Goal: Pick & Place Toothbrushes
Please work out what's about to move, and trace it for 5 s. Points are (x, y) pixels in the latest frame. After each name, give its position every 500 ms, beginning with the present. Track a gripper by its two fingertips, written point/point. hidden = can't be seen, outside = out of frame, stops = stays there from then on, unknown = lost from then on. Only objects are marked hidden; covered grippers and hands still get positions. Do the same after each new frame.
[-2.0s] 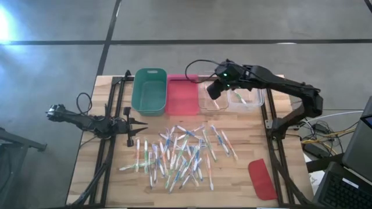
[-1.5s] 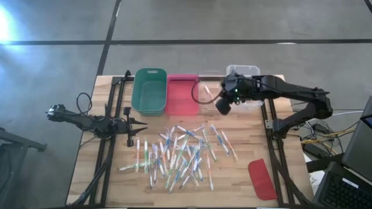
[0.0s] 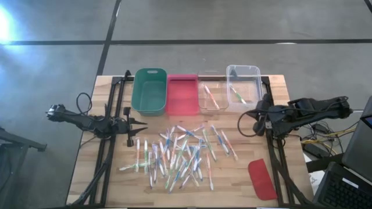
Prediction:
robot's left gripper: (149, 126)/(149, 129) (149, 126)/(149, 129) (149, 126)/(149, 129) (148, 125)/(148, 129) (149, 128)/(148, 136) (160, 129)/(158, 140) (170, 130)/(170, 139) (172, 130)/(167, 136) (179, 126)/(176, 132) (187, 124)/(184, 129) (191, 126)/(187, 131)

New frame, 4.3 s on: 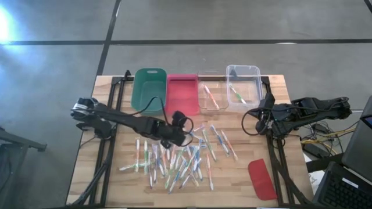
blue and white toothbrush: (189, 133) (189, 133) hidden hidden hidden hidden hidden (199, 134) (209, 152) (211, 157) (209, 159)
robot's left gripper: (185, 126)/(182, 131) (191, 124)/(187, 130) (189, 131)/(186, 136) (189, 130)/(186, 136) (188, 132)/(186, 135) (185, 132)/(185, 132) (186, 128)/(186, 128) (196, 136)/(196, 136) (204, 150)/(204, 150) (205, 155)/(205, 155) (203, 155)/(203, 155)

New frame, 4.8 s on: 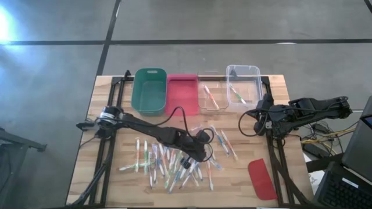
robot's left gripper: (204, 155)/(204, 155) (201, 154)/(199, 156) (202, 152)/(199, 156) (197, 149)/(194, 153) (168, 143)/(167, 147) (163, 132)/(164, 135) (163, 133)/(165, 136) (166, 136)/(168, 142) (171, 138)/(165, 141) (169, 140)/(164, 143) (169, 142)/(164, 144)

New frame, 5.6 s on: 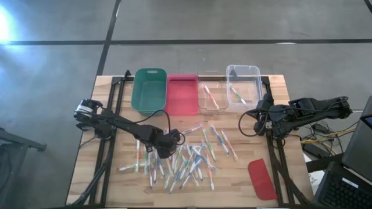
purple and white toothbrush: (168, 141) (174, 133) (180, 126) (185, 117) (186, 106) (188, 95) (187, 93) (185, 95) stops
robot's left gripper: (169, 141)/(167, 142) (170, 135)/(169, 136) (174, 128)/(174, 128) (188, 115)/(188, 115) (184, 92)/(184, 93) (182, 91)/(182, 91) (180, 91)/(180, 91) (182, 94)/(181, 94) (183, 95)/(181, 96) (181, 93)/(179, 95) (171, 104)/(170, 107)

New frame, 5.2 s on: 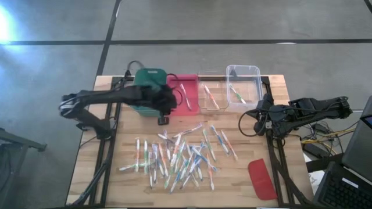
robot's left gripper: (174, 106)/(174, 109) (169, 106)/(170, 109) (160, 97)/(161, 100) (158, 97)/(160, 100) (158, 101)/(159, 104) (156, 98)/(157, 102) (158, 104)/(159, 107) (165, 131)/(163, 134) (170, 113)/(170, 116) (171, 106)/(172, 109) (162, 102)/(164, 104)

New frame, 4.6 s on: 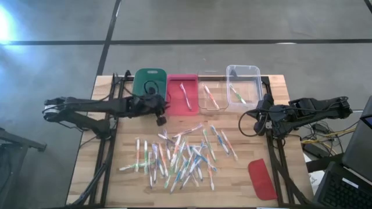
robot's left gripper: (168, 103)/(169, 106) (161, 105)/(163, 107) (156, 123)/(157, 127) (149, 131)/(151, 133) (152, 141)/(155, 143) (157, 148)/(159, 150) (159, 149)/(162, 150) (162, 138)/(163, 141) (165, 132)/(165, 138) (170, 136)/(167, 142) (162, 134)/(159, 139)

